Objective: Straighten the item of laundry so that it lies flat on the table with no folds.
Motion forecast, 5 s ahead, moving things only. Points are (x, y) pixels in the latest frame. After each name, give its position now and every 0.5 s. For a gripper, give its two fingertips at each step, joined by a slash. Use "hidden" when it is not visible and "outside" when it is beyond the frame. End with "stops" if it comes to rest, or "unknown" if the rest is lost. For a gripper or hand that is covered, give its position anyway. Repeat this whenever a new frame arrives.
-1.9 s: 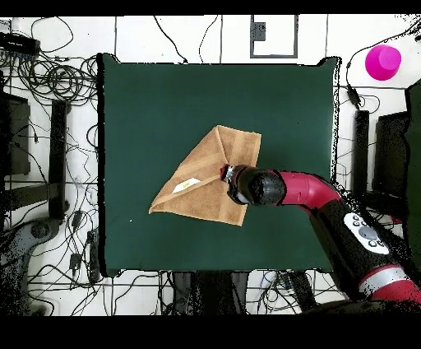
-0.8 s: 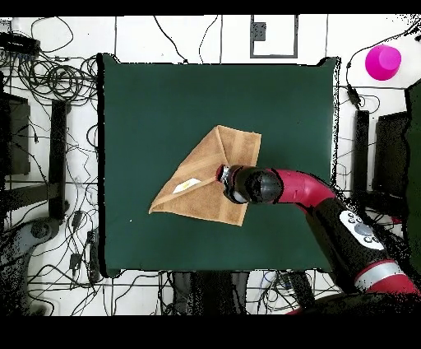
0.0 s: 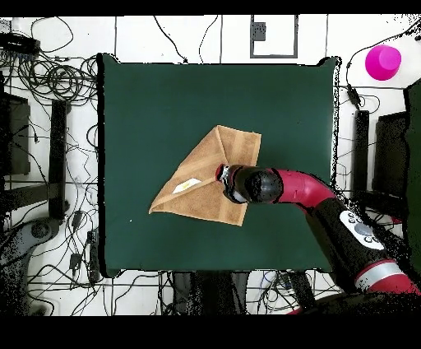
gripper: (226, 176)/(226, 176) (220, 170)/(220, 170) (210, 166)/(210, 166) (203, 165)/(203, 165) (201, 159)/(201, 159) (199, 155)/(199, 155) (199, 155)/(199, 155) (197, 154)/(197, 154) (191, 153)/(191, 153) (190, 151)/(190, 151) (192, 148)/(192, 148)

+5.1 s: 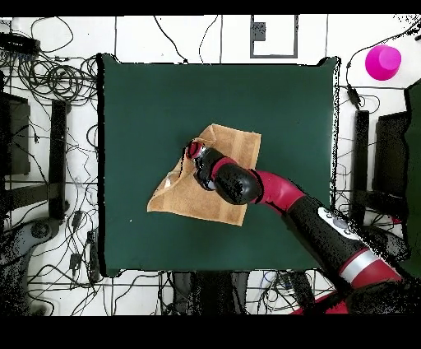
tan towel: (210, 178) (208, 176) (208, 176) (208, 176) (209, 176) (207, 175) (204, 174) (203, 173) (202, 170) stops
gripper: (193, 144)/(193, 144) (198, 137)/(198, 137) (196, 139)/(196, 139) (197, 141)/(197, 141) (190, 144)/(190, 144) (174, 145)/(174, 145) (167, 144)/(167, 144) (168, 137)/(168, 137) (170, 127)/(170, 127) (170, 126)/(171, 126) (166, 123)/(176, 128)

